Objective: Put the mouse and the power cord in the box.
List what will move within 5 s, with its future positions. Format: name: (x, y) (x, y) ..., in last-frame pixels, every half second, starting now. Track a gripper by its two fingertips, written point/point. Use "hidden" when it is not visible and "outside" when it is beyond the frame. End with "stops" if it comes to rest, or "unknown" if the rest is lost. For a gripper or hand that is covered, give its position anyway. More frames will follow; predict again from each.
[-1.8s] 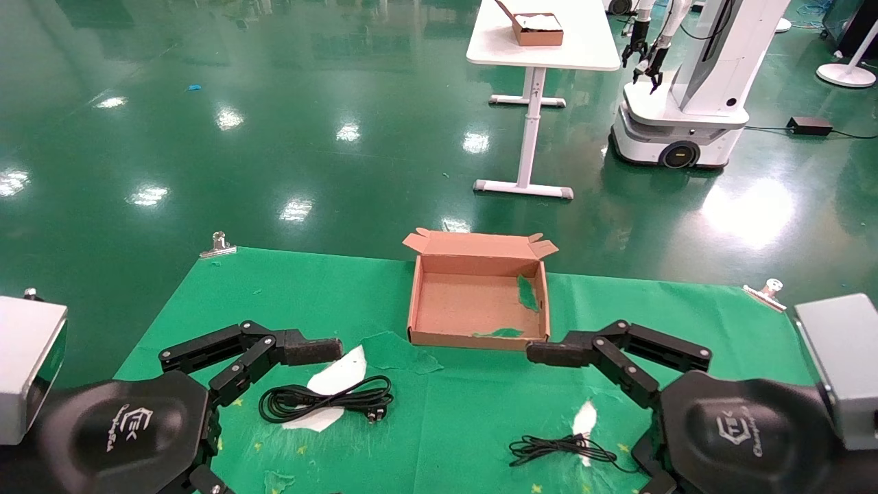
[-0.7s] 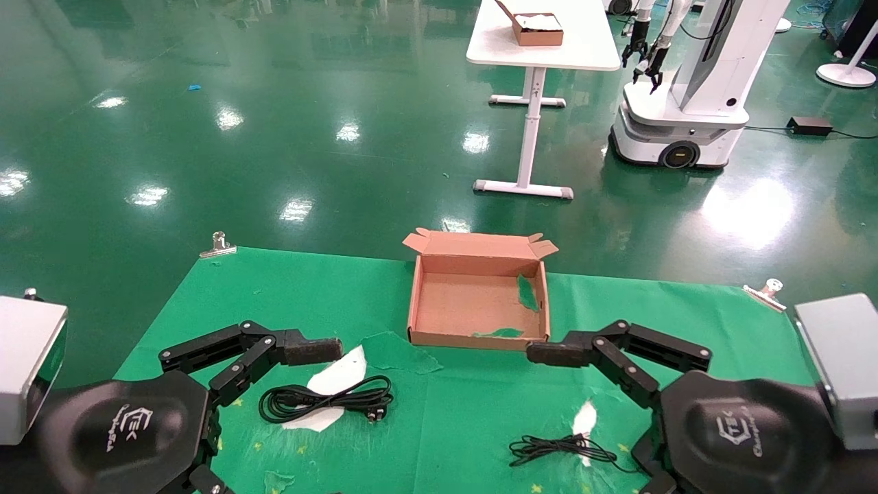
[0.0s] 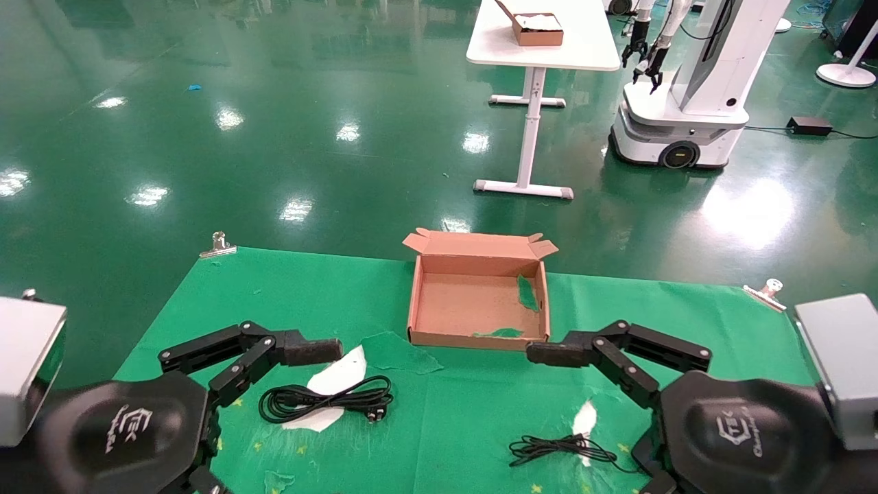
black coiled power cord: (327, 401) (327, 401) (327, 401) (327, 401) (327, 401) (327, 400) (327, 399) (327, 398) (327, 391) (327, 385) (333, 369)
robot's left gripper: (330, 490)/(327, 376) (334, 462)/(329, 388) (334, 438)/(329, 375) (323, 417)/(318, 365) (325, 408)/(320, 360) (327, 406)/(322, 358) (327, 406)/(322, 358) (327, 405)/(322, 359) (329, 400)/(325, 364) (330, 390)/(328, 374) (328, 380)/(327, 373)
robot's right gripper: (537, 485)/(543, 368) (548, 488)/(558, 408) (548, 458)/(561, 391) (546, 467)/(562, 406) (548, 478)/(563, 419) (567, 483)/(573, 426) (550, 452)/(552, 399) (545, 448)/(547, 396) (543, 443)/(545, 402) (541, 433)/(542, 413) (541, 413)/(541, 407)

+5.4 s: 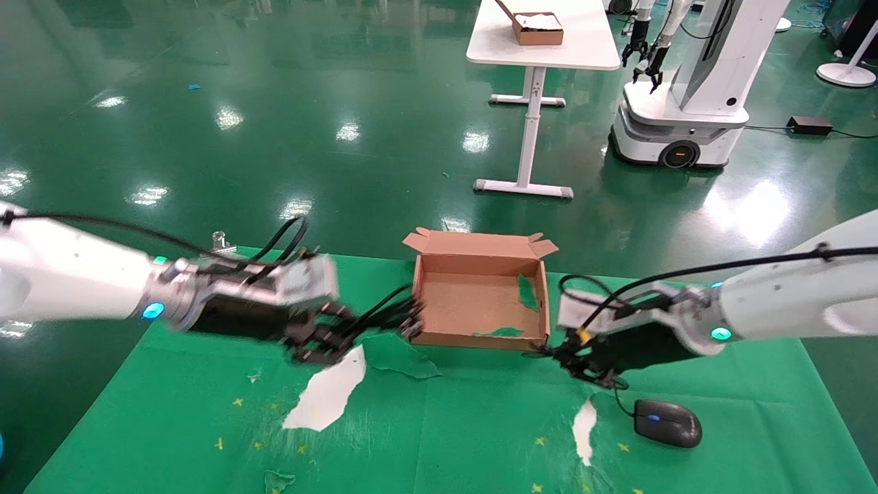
black coiled power cord: (359, 325) (459, 286) (477, 288) (470, 303) (463, 313) (460, 320) stops
black wired mouse: (637, 403) (631, 350) (620, 326) (575, 313) (505, 292) (468, 282) (483, 288) (493, 291) stops
robot's left gripper: (372, 340)/(371, 333) (459, 293)/(459, 286) (470, 284)/(470, 276) (443, 260)/(441, 243) (363, 235)/(349, 200) (359, 242)/(340, 196) (358, 242)/(338, 195) (358, 242)/(338, 195) (359, 243)/(339, 196) (382, 261)/(357, 214) (394, 279)/(365, 230)
robot's right gripper: (559, 354)/(560, 350) (597, 300)/(598, 295) (594, 277)/(595, 272) (568, 240)/(569, 235) (477, 214)/(477, 209) (458, 258)/(459, 254) (480, 275)/(481, 268) (471, 290)/(474, 271) (455, 330)/(471, 291) (456, 349)/(481, 298) (483, 377)/(506, 308)

